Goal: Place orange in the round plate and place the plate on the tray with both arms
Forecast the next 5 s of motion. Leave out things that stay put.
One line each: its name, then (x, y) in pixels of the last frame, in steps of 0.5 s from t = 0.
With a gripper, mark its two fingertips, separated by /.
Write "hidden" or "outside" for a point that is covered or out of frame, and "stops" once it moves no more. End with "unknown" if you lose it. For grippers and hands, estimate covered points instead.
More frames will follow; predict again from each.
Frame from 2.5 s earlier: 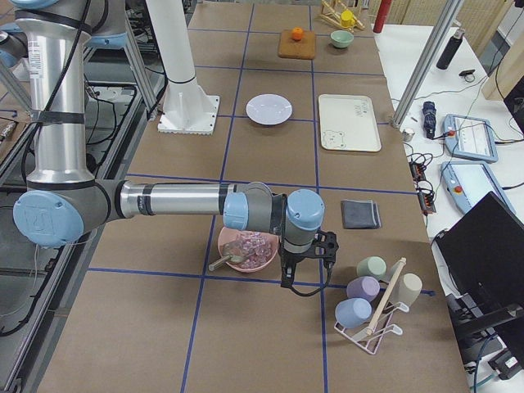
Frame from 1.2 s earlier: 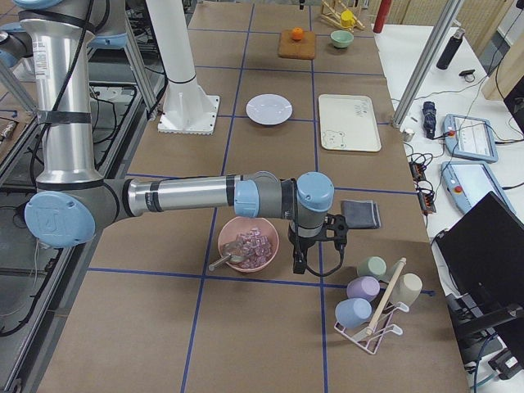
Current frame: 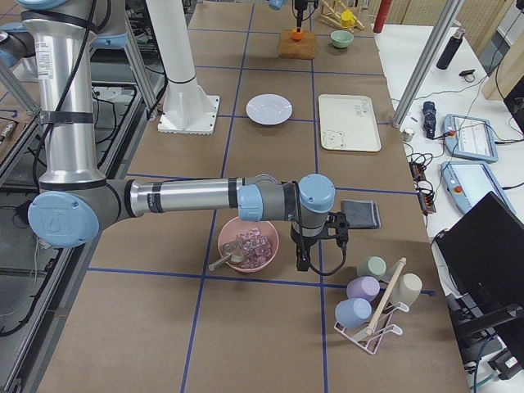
orange: (297, 34) (297, 34) (297, 34) (296, 45) (294, 63) (291, 80) (279, 93) (270, 102) (266, 108) stops
robot's left gripper: (299, 25)/(298, 32) (297, 28)/(295, 36) (296, 31)/(294, 38) (300, 32)/(299, 37) (309, 42)/(310, 48) (287, 79)/(290, 85) (266, 98)/(269, 105) (263, 103)/(266, 110) (264, 105)/(266, 112) (270, 100)/(273, 108) (292, 78)/(295, 85)
robot's right gripper: (299, 238)/(300, 265) (299, 238)/(300, 266) (299, 238)/(300, 266) (300, 234)/(300, 262) (300, 232)/(299, 260) (298, 234)/(297, 262) (298, 233)/(297, 261) (298, 232)/(297, 260) (298, 232)/(297, 260) (301, 221)/(301, 248) (303, 181)/(303, 206)

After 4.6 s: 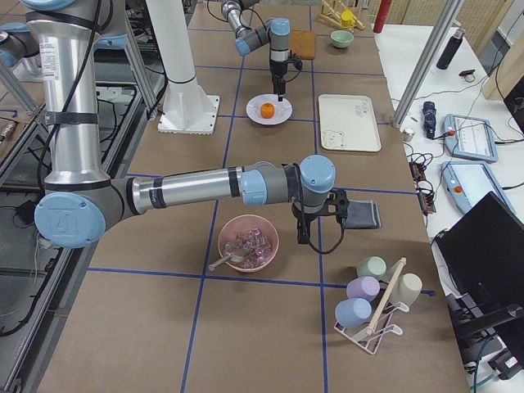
robot's left gripper: (275, 95)/(279, 103) (300, 71)/(302, 78) (318, 48)/(322, 55) (320, 36)/(322, 45) (319, 33)/(320, 42) stops
robot's right gripper: (301, 211)/(301, 238) (306, 171)/(305, 194) (310, 139)/(306, 160) (298, 120)/(293, 140) (287, 115)/(282, 134) (282, 111)/(277, 129) (278, 114)/(273, 132) (276, 112)/(271, 130) (273, 111)/(268, 128) stops

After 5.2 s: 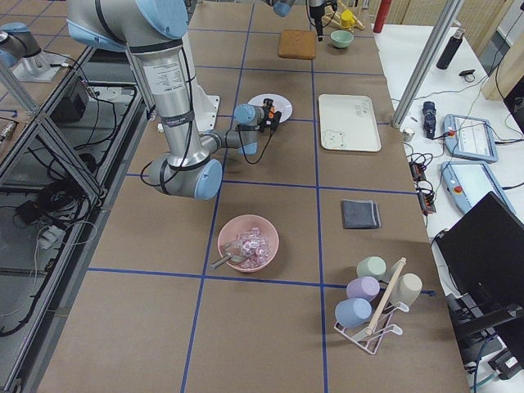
orange: (269, 111) (278, 103) (286, 96) (297, 89) (324, 100) (352, 110) (357, 114) stops
white round plate: (270, 108) (276, 101) (282, 95) (290, 89) (318, 100) (345, 110) (350, 114) stops
robot's left gripper: (318, 32)/(320, 41) (317, 33)/(319, 41) (317, 33)/(319, 42) (316, 32)/(318, 41) (316, 33)/(317, 41) (316, 33)/(318, 42) (316, 33)/(318, 42) (316, 32)/(318, 41) (318, 27)/(319, 35) (312, 9)/(311, 16) outside/(297, 3)
robot's right gripper: (273, 107)/(267, 125) (274, 106)/(270, 119) (273, 106)/(273, 107) (288, 98)/(287, 99) (324, 102)/(323, 103) (344, 114)/(344, 116) (345, 117)/(341, 126) (341, 116)/(334, 133) (337, 150)/(338, 171) (312, 211)/(313, 237) (286, 242)/(286, 271)

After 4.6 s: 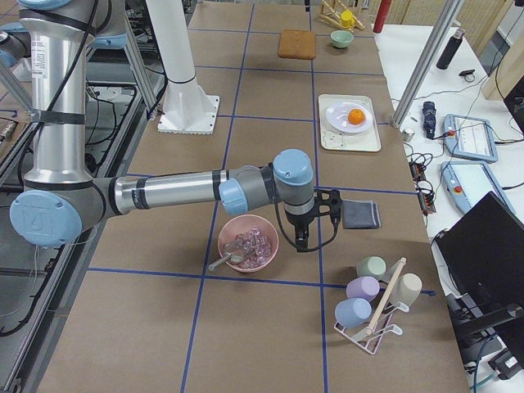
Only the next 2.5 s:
robot's left gripper: (307, 4)/(306, 11) outside/(295, 2) outside/(294, 3) outside/(295, 3) outside/(294, 2) outside/(290, 2)
robot's right gripper: (304, 222)/(304, 249) (281, 248)/(281, 278) (278, 243)/(275, 273) (279, 256)/(277, 287) stops

